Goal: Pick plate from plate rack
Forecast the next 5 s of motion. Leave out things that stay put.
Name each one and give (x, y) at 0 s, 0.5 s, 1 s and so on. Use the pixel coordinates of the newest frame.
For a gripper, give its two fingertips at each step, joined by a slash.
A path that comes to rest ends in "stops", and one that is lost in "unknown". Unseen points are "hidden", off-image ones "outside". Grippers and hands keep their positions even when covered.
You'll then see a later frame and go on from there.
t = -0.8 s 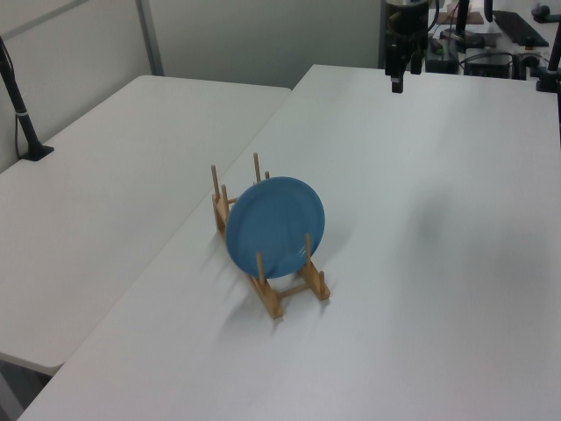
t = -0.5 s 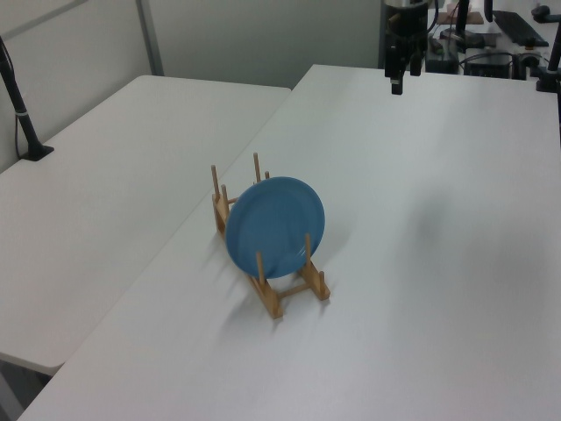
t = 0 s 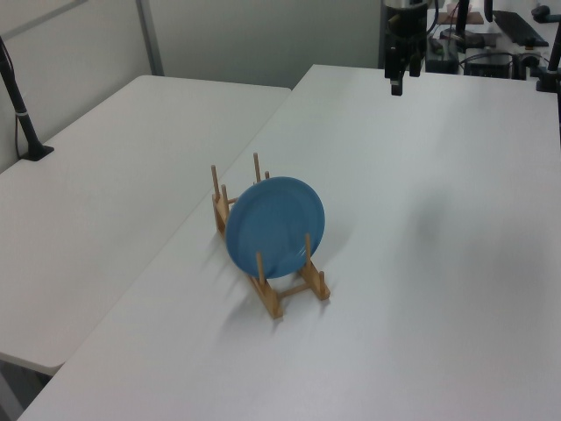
gripper: (414, 78)/(397, 95) (414, 78)/(398, 95) (407, 78)/(392, 95) (407, 78)/(392, 96) (406, 79)/(391, 96) (375, 69)/(362, 87) (324, 93)/(319, 117) (299, 121)/(300, 149) (288, 156)/(290, 184) (283, 161)/(284, 181) (281, 163)/(283, 180)

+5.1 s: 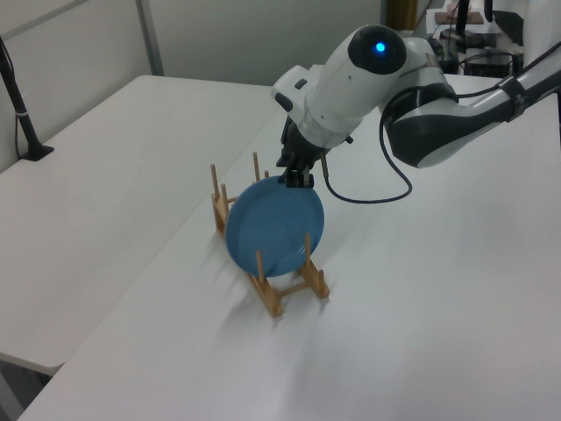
blue plate: (274, 226) (275, 227) (274, 225) (272, 212) (263, 168) (264, 127) (310, 116) (373, 127) (393, 168) (414, 175) (418, 176)
gripper: (281, 166)/(283, 181) (281, 177)/(281, 180) (279, 174)/(279, 178) (276, 159)/(277, 163) (277, 126)/(276, 130) (291, 83)/(289, 85) (339, 92)/(337, 92) (388, 102)/(387, 103) (399, 143)/(399, 144) (420, 150)/(419, 151) (427, 145)/(425, 153)

